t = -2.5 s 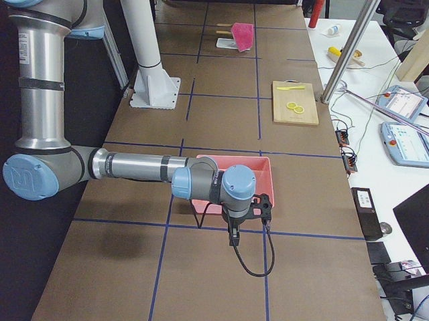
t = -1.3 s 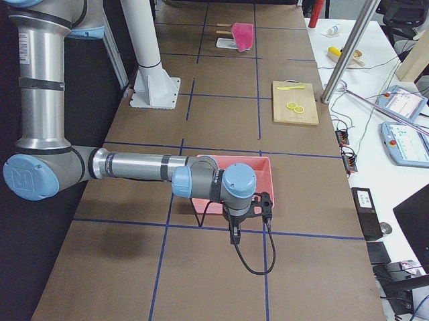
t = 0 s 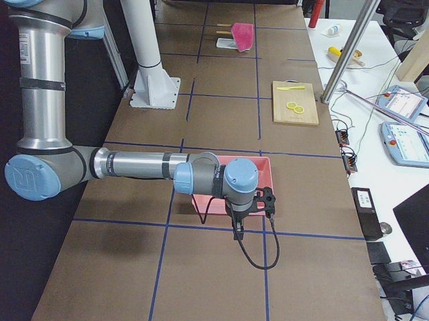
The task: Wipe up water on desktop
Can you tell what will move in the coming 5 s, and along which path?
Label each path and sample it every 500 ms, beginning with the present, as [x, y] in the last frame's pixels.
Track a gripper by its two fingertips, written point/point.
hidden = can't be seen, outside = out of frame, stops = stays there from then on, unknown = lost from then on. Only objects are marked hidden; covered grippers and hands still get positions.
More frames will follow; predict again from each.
robot's left gripper: outside outside/[255, 3] [253, 7]/[254, 8] [248, 16]/[249, 18] [245, 21]/[246, 22] [244, 23]/[244, 24] [243, 24]/[244, 25] stops

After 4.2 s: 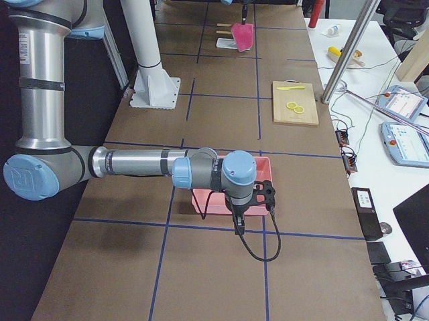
pink cloth: [243, 36] [243, 36] [243, 35] [245, 31] [247, 26] [257, 17] [264, 19] [270, 24] [269, 36] [265, 46] [257, 56]
robot's left gripper: [243, 26]/[243, 26] [243, 26]/[243, 26] [241, 26]/[241, 26] [242, 22]/[242, 22] [248, 16]/[248, 16] [258, 5]/[258, 5] [266, 2]/[266, 2] [270, 15]/[270, 15] [270, 27]/[270, 27] [268, 35]/[268, 35] [260, 47]/[260, 47]
robot's right gripper: [236, 204]/[239, 229] [237, 204]/[239, 228] [237, 203]/[240, 228] [238, 203]/[241, 227] [242, 198]/[243, 223] [247, 184]/[250, 208] [249, 161]/[256, 182] [257, 133]/[262, 152] [249, 98]/[256, 113] [234, 75]/[243, 86] [226, 65]/[237, 74]

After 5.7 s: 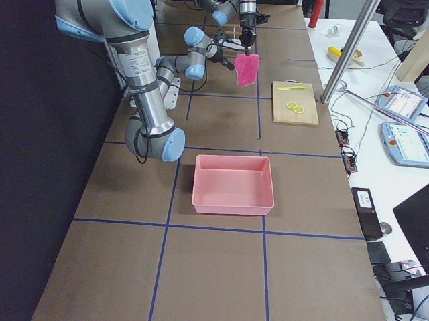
pink cloth: [247, 69] [245, 70] [244, 70] [243, 70] [242, 69] [241, 69] [241, 69] [241, 69] [239, 73] [232, 84] [230, 88]
robot's left gripper: [247, 57]/[247, 57] [245, 59]/[245, 59] [244, 58]/[244, 58] [242, 57]/[242, 57] [241, 57]/[242, 57] [241, 58]/[242, 58] [241, 57]/[242, 57] [241, 57]/[242, 57] [241, 57]/[242, 57] [236, 53]/[243, 52] [238, 43]/[247, 41]
robot's right gripper: [222, 60]/[233, 69] [224, 61]/[234, 69] [225, 62]/[235, 70] [224, 62]/[234, 70] [225, 63]/[234, 70] [227, 64]/[233, 69] [228, 65]/[231, 68] [230, 67]/[230, 67] [230, 67]/[230, 67] stops

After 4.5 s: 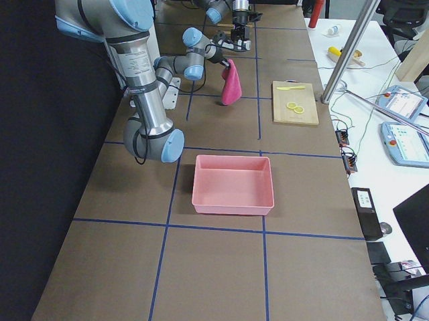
pink cloth: [231, 85] [229, 89] [227, 92] [226, 96] [224, 100] [219, 104] [216, 108] [214, 112] [212, 116] [226, 125] [243, 135]
robot's left gripper: [236, 53]/[243, 52] [239, 42]/[248, 40] [252, 19]/[260, 15] [261, 6]/[267, 3] outside outside/[263, 1] outside/[261, 2] outside/[258, 4] stops
robot's right gripper: [230, 66]/[230, 66] [228, 63]/[228, 64] [225, 70]/[225, 70] [224, 76]/[224, 76] [223, 81]/[223, 81] [220, 85]/[220, 85] [207, 86]/[207, 86] [200, 89]/[200, 90] [213, 105]/[213, 105] [234, 123]/[234, 123] [255, 136]/[255, 136]

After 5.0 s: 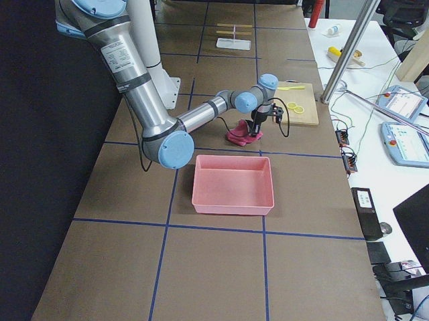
pink cloth: [243, 134] [247, 137] [239, 132] [223, 122] [207, 112] [214, 116] [229, 126] [244, 136] [251, 134] [254, 125] [255, 133]
robot's right gripper: [254, 136]/[254, 136] [258, 135]/[258, 135] [244, 122]/[244, 122] [219, 108]/[219, 108] [196, 93]/[195, 93] [205, 96]/[204, 96] [231, 116]/[231, 116] [254, 130]/[254, 130] [263, 119]/[263, 119] [259, 100]/[259, 100] [260, 106]/[260, 107]

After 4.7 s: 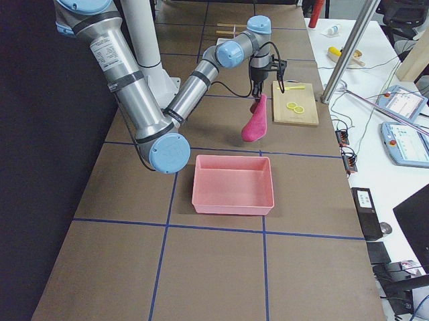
pink cloth: [255, 122] [255, 139] [252, 155] [243, 168] [235, 181] [233, 185] stops
robot's left gripper: outside/[255, 4] outside outside/[251, 1] outside/[250, 1] outside/[250, 1] outside outside outside outside outside outside
robot's right gripper: [259, 101]/[259, 102] [260, 109]/[260, 110] [247, 132]/[247, 132] [237, 143]/[237, 143] [235, 143]/[236, 149] [235, 139]/[238, 157] [238, 172]/[242, 192] [239, 186]/[244, 208] [240, 187]/[244, 209] [237, 190]/[241, 212] [236, 192]/[238, 215]

